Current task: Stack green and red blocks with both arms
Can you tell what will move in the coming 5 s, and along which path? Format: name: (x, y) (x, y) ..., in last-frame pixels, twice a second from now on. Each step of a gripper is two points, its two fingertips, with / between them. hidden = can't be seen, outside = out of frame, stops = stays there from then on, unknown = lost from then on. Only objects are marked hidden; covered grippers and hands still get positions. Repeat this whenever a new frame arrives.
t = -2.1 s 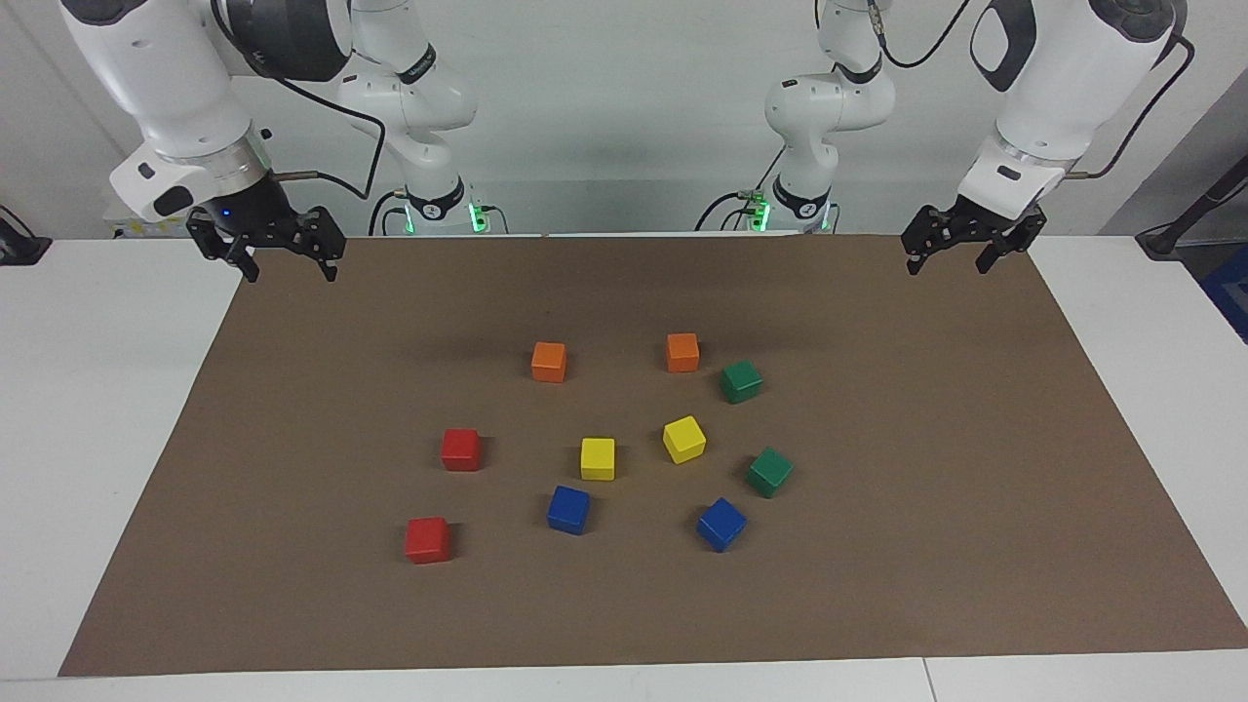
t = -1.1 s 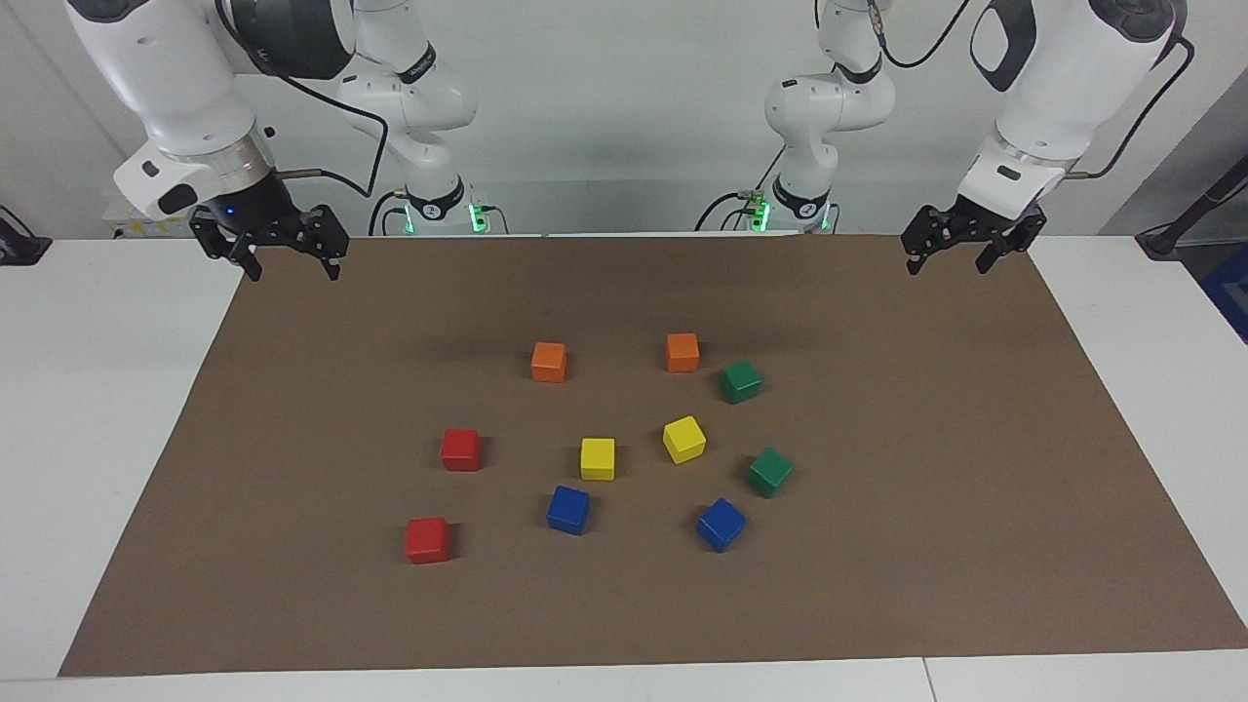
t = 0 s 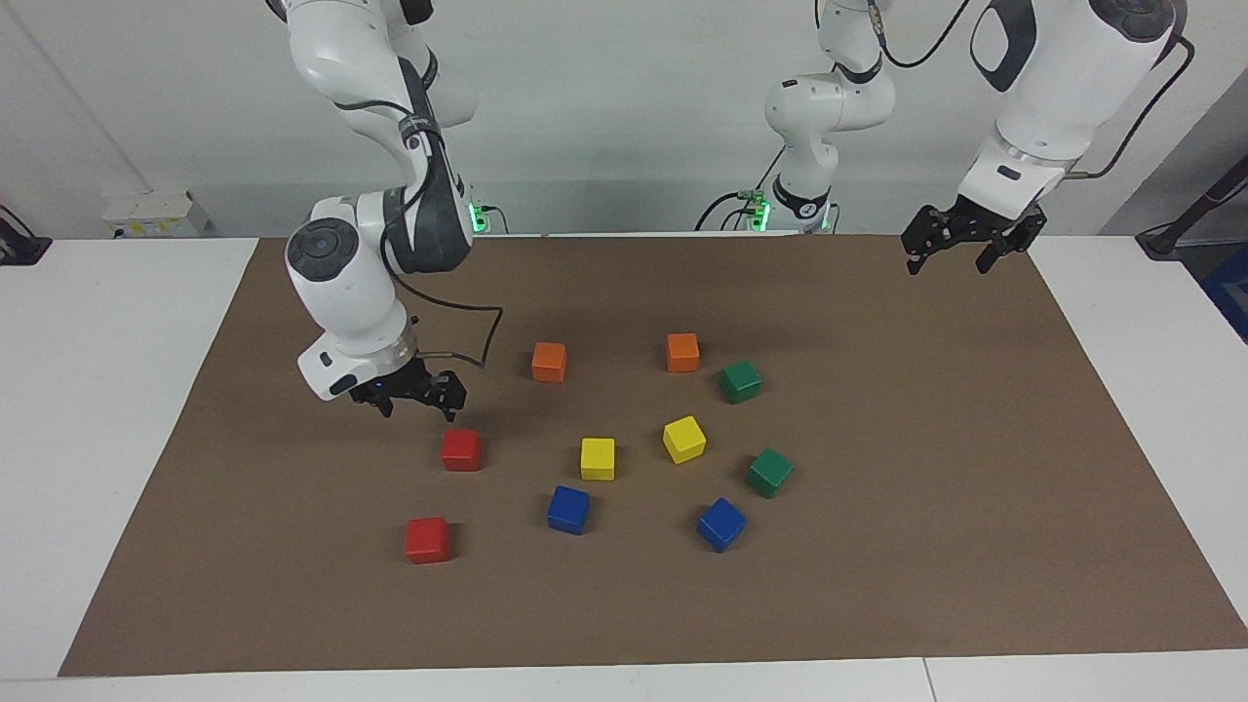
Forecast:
red block: (462, 450) (462, 450) (461, 450) (460, 450) (455, 450) (390, 449) (356, 455) (345, 464) (345, 466) hidden hidden
green block: (741, 382) (741, 382) (741, 382) (741, 382) (741, 382) (751, 382) (850, 394) (930, 411) (921, 419) stops
robot's left gripper: (917, 269)/(981, 267) (898, 277)/(961, 274) (781, 368)/(836, 359) (738, 393)/(784, 380) (724, 400)/(768, 383) (734, 401)/(760, 392) (892, 406)/(923, 403) (910, 429)/(940, 427) (911, 432)/(941, 430) (906, 438)/(957, 433) (867, 450)/(915, 430)
robot's right gripper: (391, 414)/(449, 418) (420, 439)/(476, 441) (426, 437)/(479, 437) (430, 445)/(479, 445) (440, 451)/(471, 452) (387, 447)/(419, 448) (332, 457)/(365, 458) (325, 462)/(363, 463) (321, 456)/(381, 456) (361, 487)/(424, 485) (386, 518)/(449, 516)

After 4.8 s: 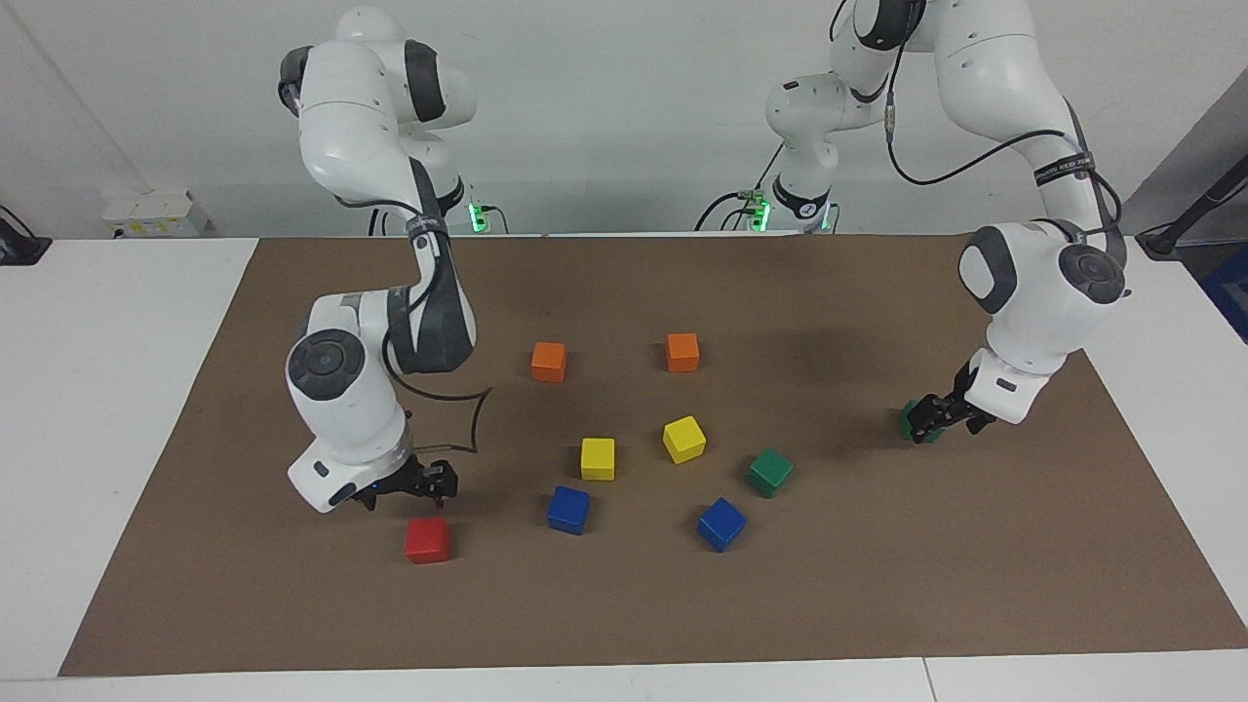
red block: (427, 540) (427, 540) (427, 540) (427, 540) (424, 543) (380, 525) (324, 501) (319, 484) (327, 469) stops
green block: (770, 472) (770, 472) (770, 472) (770, 472) (770, 472) (771, 472) (775, 471) (862, 433) (931, 409) (943, 407) (942, 406)
robot's left gripper: (918, 440)/(969, 429) (819, 457)/(862, 431) (788, 477)/(822, 441) (771, 491)/(803, 455) (768, 497)/(801, 461) (759, 498)/(791, 463) (767, 493)/(786, 472) (852, 444)/(881, 431) (936, 419)/(968, 418) (923, 418)/(955, 418) (925, 415)/(956, 416)
robot's right gripper: (378, 508)/(441, 507) (384, 523)/(447, 520) (388, 538)/(450, 532) (401, 549)/(458, 540) (403, 553)/(439, 548) (390, 544)/(426, 538) (301, 506)/(339, 505) (303, 485)/(337, 490) (313, 474)/(346, 480) stops

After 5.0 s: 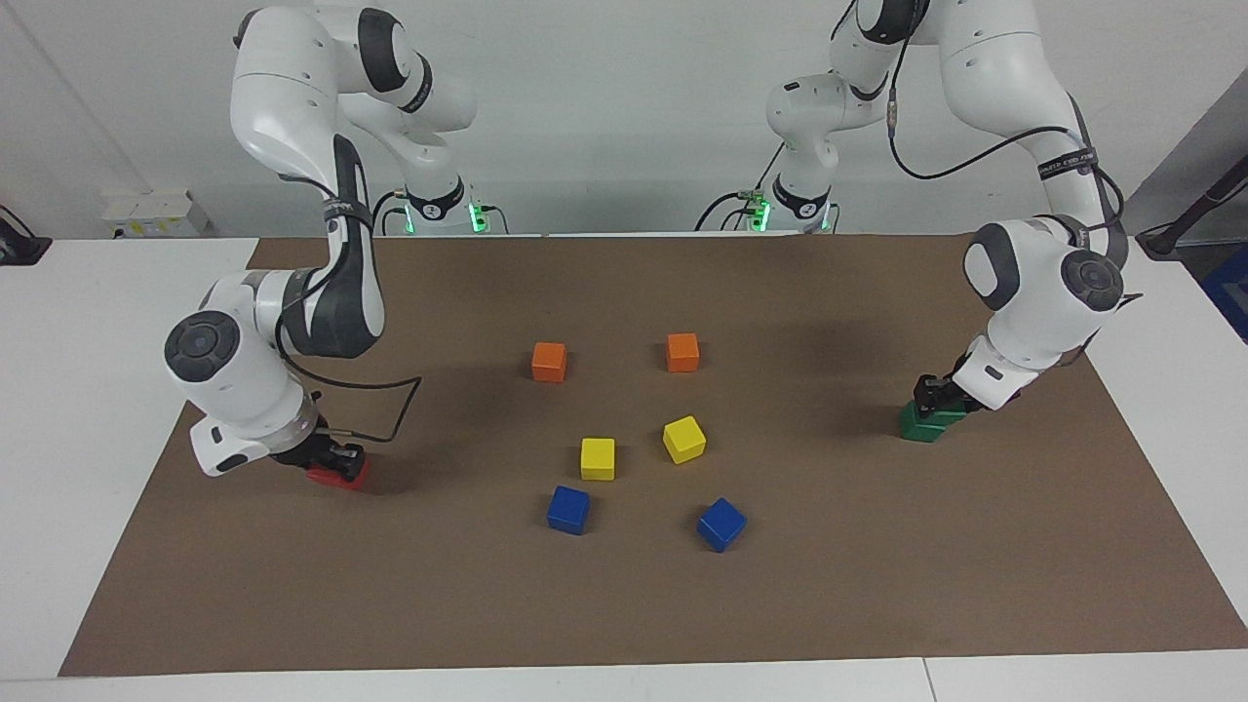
robot's left gripper: (926, 415)/(957, 416) (919, 415)/(950, 421) (928, 414)/(959, 422) (925, 415)/(957, 422) (917, 411)/(960, 421) (920, 405)/(975, 416) (948, 357)/(1008, 367) (954, 290)/(1016, 292) (944, 289)/(1004, 288) stops
robot's right gripper: (316, 470)/(349, 476) (316, 469)/(349, 476) (317, 467)/(349, 474) (317, 459)/(368, 470) (317, 458)/(370, 469) (295, 444)/(354, 455) (262, 393)/(327, 405) (255, 330)/(324, 340) (273, 290)/(342, 293) (269, 286)/(338, 289) (258, 286)/(328, 290)

